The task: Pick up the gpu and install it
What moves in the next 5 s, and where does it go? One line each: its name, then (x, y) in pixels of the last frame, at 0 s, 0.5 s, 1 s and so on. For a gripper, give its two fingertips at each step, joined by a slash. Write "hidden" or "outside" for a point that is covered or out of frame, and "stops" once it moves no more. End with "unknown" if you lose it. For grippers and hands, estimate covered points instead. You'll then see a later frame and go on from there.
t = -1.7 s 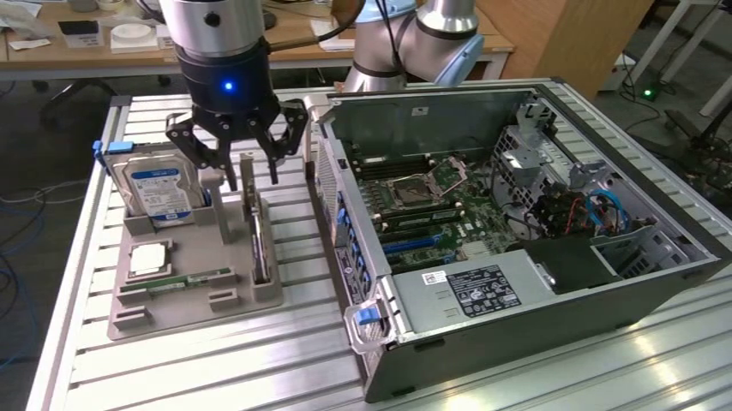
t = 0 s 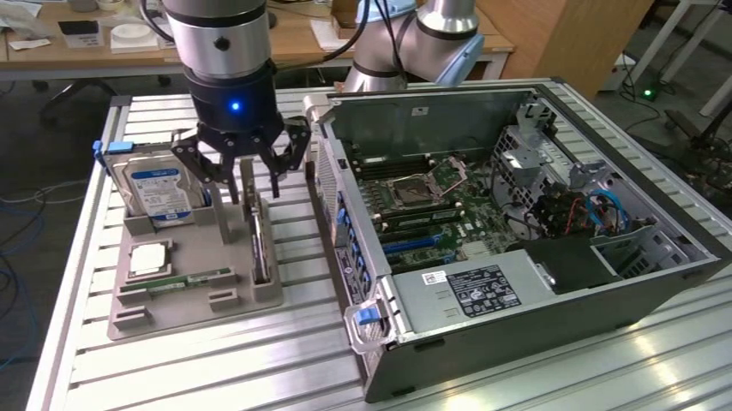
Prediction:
gripper: (274, 193)/(237, 198) (274, 195)/(237, 200) (272, 198)/(236, 203) (272, 201)/(236, 206) (272, 202)/(236, 207) (272, 205)/(237, 210) (273, 209)/(237, 214) (273, 213)/(238, 218) (273, 215)/(239, 220) stops

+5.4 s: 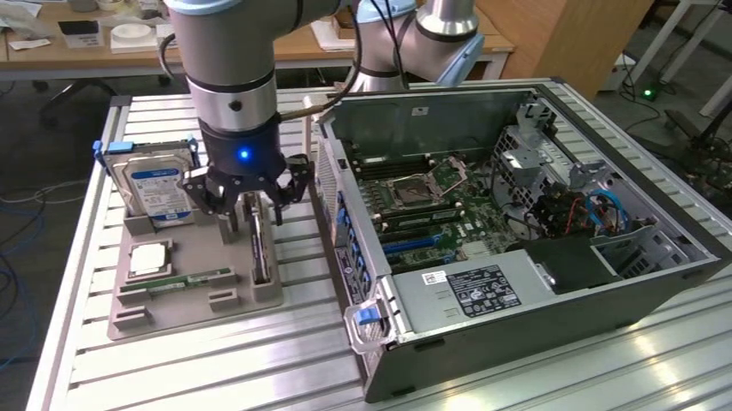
gripper: (277, 222)/(237, 227) (277, 225)/(238, 230) (277, 226)/(238, 232) (277, 230)/(239, 236) (278, 235)/(240, 241) (278, 238)/(241, 244) (277, 241)/(241, 247) (277, 242)/(241, 247) (277, 242)/(241, 248) (276, 242)/(239, 248) (269, 244)/(243, 248)

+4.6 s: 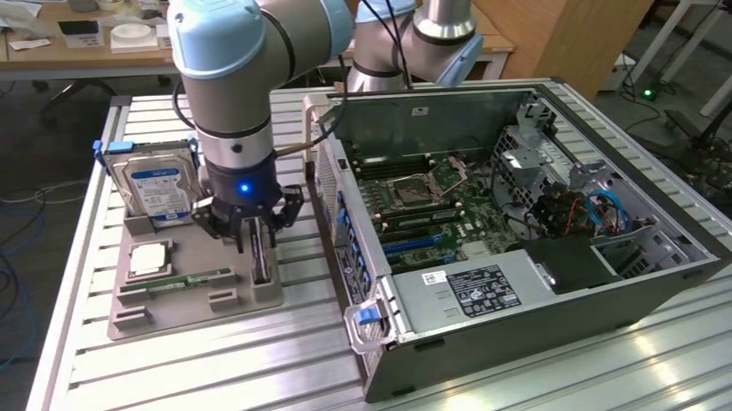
graphics card: (256, 229) (256, 229) (256, 229) (256, 229) (256, 229) (256, 229) (256, 229) (256, 229) (255, 226) (255, 220) (254, 213)
gripper: (274, 242)/(239, 248) (269, 244)/(243, 248) (269, 244)/(243, 248) (266, 245)/(246, 248) (267, 245)/(247, 248) (267, 245)/(248, 248) (264, 246)/(251, 248) (265, 246)/(251, 248) (264, 245)/(251, 247) (263, 235)/(250, 237) (262, 230)/(248, 232)

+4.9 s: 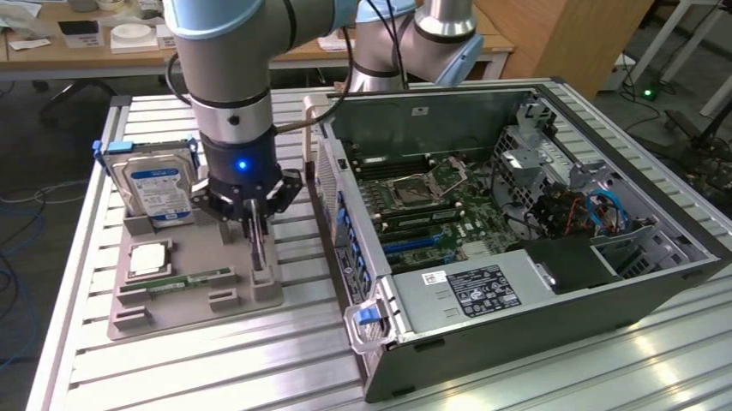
graphics card: (254, 215) (253, 209) (251, 203) (250, 198) (249, 194) (249, 188) (248, 182) (247, 177) (246, 172) (245, 166) (243, 157)
gripper: (263, 231)/(249, 233) (262, 225)/(248, 227) (261, 221)/(247, 223) (261, 216)/(246, 219) (260, 213)/(245, 215) (259, 208)/(245, 211) (258, 202)/(243, 204) (258, 198)/(243, 200) (257, 194)/(242, 196) (257, 188)/(241, 190) (256, 181)/(240, 183)

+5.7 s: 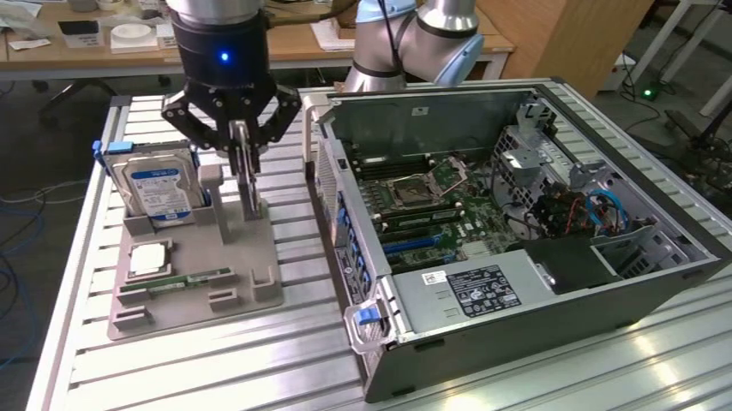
graphics card: (241, 142) (240, 132) (239, 122) (237, 114) (236, 106) (235, 98) (237, 94) (240, 94) (245, 93) (250, 92) (253, 92)
gripper: (254, 168)/(237, 170) (253, 159)/(236, 161) (251, 149)/(234, 151) (250, 140)/(232, 141) (249, 131)/(230, 132) (248, 124)/(229, 125) (248, 122)/(229, 123) (251, 122)/(232, 123) (256, 121)/(238, 123) (261, 121)/(242, 122) (264, 121)/(246, 122)

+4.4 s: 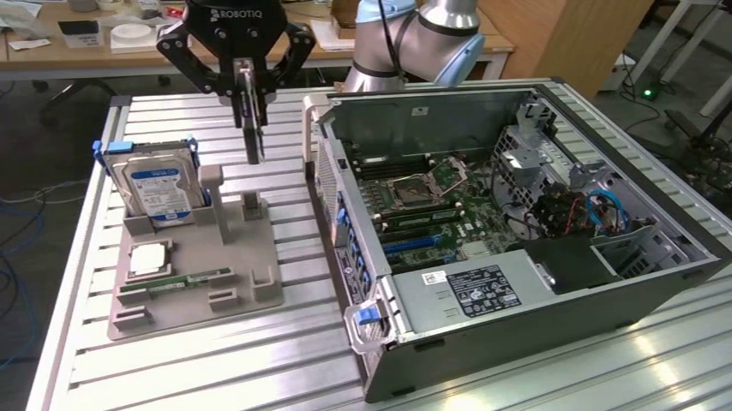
graphics card: (249, 92) (253, 92) (257, 92) (263, 91) (269, 91) (275, 91) (281, 90) (287, 90) (293, 90) (299, 89) (305, 89)
gripper: (260, 121)/(241, 122) (263, 121)/(245, 122) (267, 120)/(249, 122) (272, 120)/(254, 121) (278, 119)/(260, 121) (283, 119)/(265, 120) (288, 119)/(271, 120) (293, 118)/(276, 120) (299, 118)/(281, 119) (304, 117)/(287, 119) (309, 117)/(292, 118)

